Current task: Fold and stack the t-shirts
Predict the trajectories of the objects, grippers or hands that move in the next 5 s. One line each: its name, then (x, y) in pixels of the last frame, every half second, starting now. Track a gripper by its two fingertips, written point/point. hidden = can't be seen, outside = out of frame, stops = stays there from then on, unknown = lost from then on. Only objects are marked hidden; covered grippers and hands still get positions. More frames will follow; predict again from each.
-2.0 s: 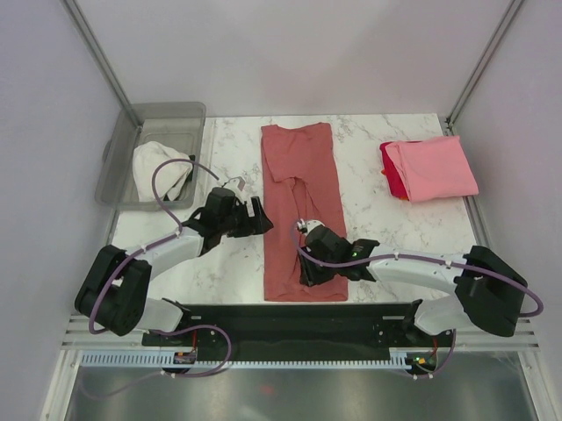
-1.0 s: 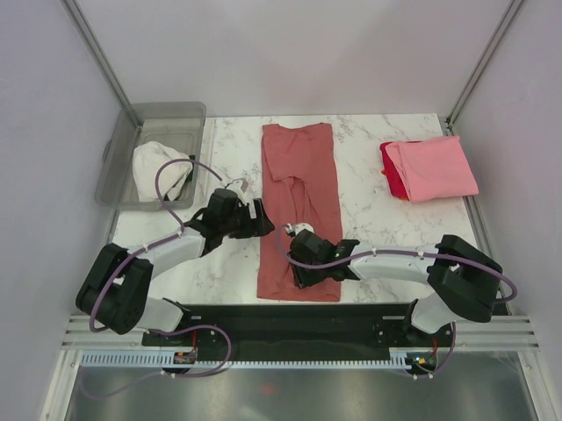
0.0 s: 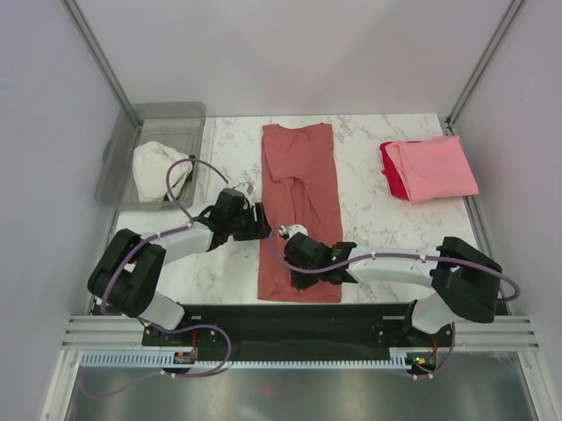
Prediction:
robot's left gripper: (256, 234)/(272, 232) (257, 233)/(273, 231) (253, 233)/(270, 232) (245, 245)/(263, 244) (246, 256)/(264, 255) (246, 258)/(264, 257) (247, 264)/(266, 264) (248, 281)/(273, 281) (252, 294)/(271, 294) (260, 305)/(272, 305) (265, 306)/(265, 306)
robot's right gripper: (293, 284)/(293, 284) (299, 293)/(299, 293) (301, 291)/(310, 288) (307, 282)/(315, 280) (311, 293)/(314, 292) (308, 292)/(308, 292) (298, 300)/(305, 297) (319, 286)/(332, 283) (337, 295)/(349, 294) (331, 300)/(345, 298) (338, 295)/(351, 294)

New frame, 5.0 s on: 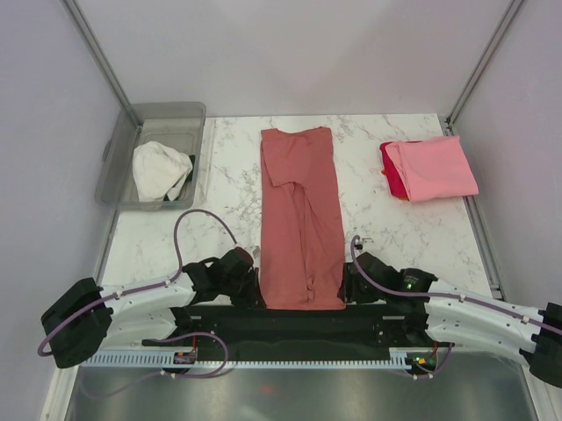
dusty red t-shirt: (301, 220) (301, 213) (300, 206) (299, 196) (300, 189) (299, 183) stops
robot's left gripper: (265, 306)/(265, 306) (264, 306)/(264, 306) (266, 304)/(266, 304) (270, 249)/(270, 249) (268, 207)/(268, 207) (268, 185)/(268, 185) (250, 199)/(272, 190) (245, 233)/(267, 225) (252, 239)/(268, 233) (258, 237)/(269, 233) (265, 231)/(266, 230)
robot's right gripper: (338, 295)/(351, 294) (338, 299)/(346, 299) (340, 297)/(340, 297) (338, 244)/(338, 244) (340, 200)/(340, 200) (335, 179)/(335, 179) (331, 185)/(351, 189) (338, 216)/(356, 219) (336, 225)/(346, 228) (337, 228)/(341, 229) (338, 229)/(340, 229)

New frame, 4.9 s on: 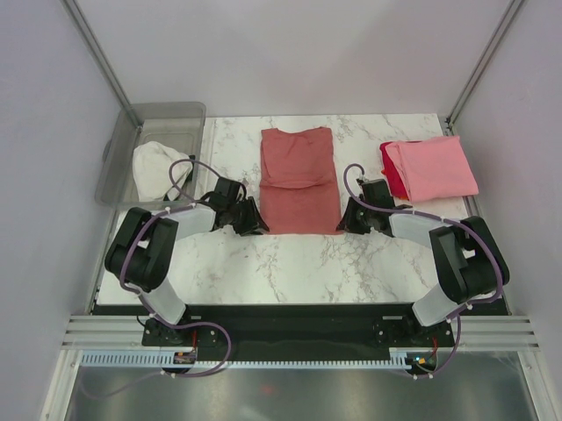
dusty red t-shirt: (299, 182) (299, 186) (297, 201) (298, 208) (300, 213) (299, 202) (299, 196) stops
robot's left gripper: (263, 232)/(268, 230) (264, 233)/(264, 233) (258, 241)/(258, 241) (256, 250)/(256, 250) (260, 222)/(260, 222) (256, 183)/(257, 182) (246, 192)/(265, 179) (249, 198)/(268, 186) (251, 197)/(270, 185) (253, 196)/(270, 186) (256, 195)/(269, 187)
robot's right gripper: (338, 229)/(340, 229) (340, 230)/(340, 230) (342, 238)/(342, 238) (350, 241)/(350, 241) (347, 206)/(347, 206) (330, 160)/(331, 160) (323, 158)/(341, 162) (318, 170)/(333, 173) (318, 170)/(333, 174) (319, 171)/(332, 173) (321, 174)/(321, 174)

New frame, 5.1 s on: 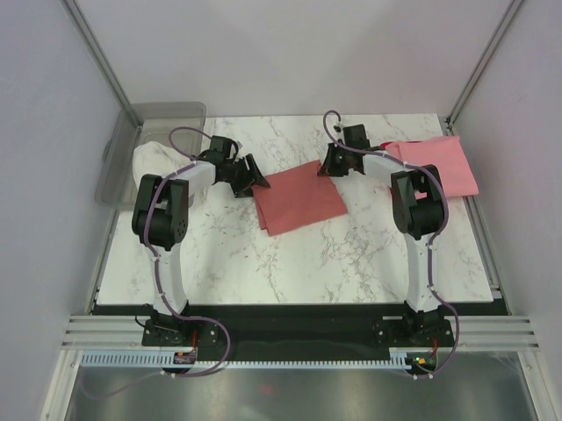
folded pink t-shirt: (433, 168) (433, 168) (433, 168) (433, 168) (435, 168) (400, 172) stops
folded crimson t-shirt: (421, 169) (421, 169) (421, 169) (421, 169) (423, 169) (389, 173) stops
robot's right gripper: (320, 175)/(321, 175) (343, 177)/(357, 178) (367, 182)/(382, 182) (377, 177)/(392, 174) (393, 177)/(393, 177) (352, 181)/(359, 180) (342, 160)/(359, 160) (324, 171)/(348, 173) (323, 172)/(345, 176) (319, 179)/(341, 182) (310, 181)/(332, 184)

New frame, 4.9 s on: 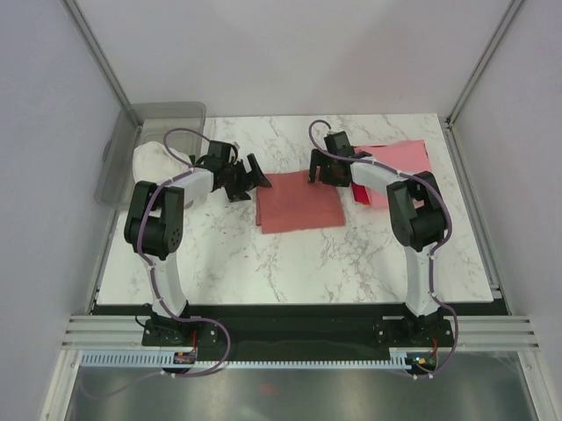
dusty red t-shirt: (299, 201) (299, 201) (299, 201) (299, 201) (301, 205) (315, 203) (353, 190) (396, 175) stops
robot's left gripper: (250, 197)/(270, 186) (251, 198)/(269, 187) (258, 193)/(272, 184) (265, 191)/(270, 187) (268, 193)/(268, 193) (278, 191)/(278, 191) (321, 181)/(321, 181) (369, 161)/(369, 161) (338, 145)/(362, 138) (256, 140)/(285, 137) (218, 220)/(244, 216)
robot's right gripper: (310, 181)/(332, 184) (313, 180)/(336, 184) (320, 176)/(337, 181) (318, 178)/(323, 179) (320, 183)/(320, 183) (331, 174)/(332, 174) (386, 155)/(387, 155) (433, 145)/(433, 145) (413, 130)/(432, 145) (406, 140)/(431, 153) (377, 194)/(403, 198)

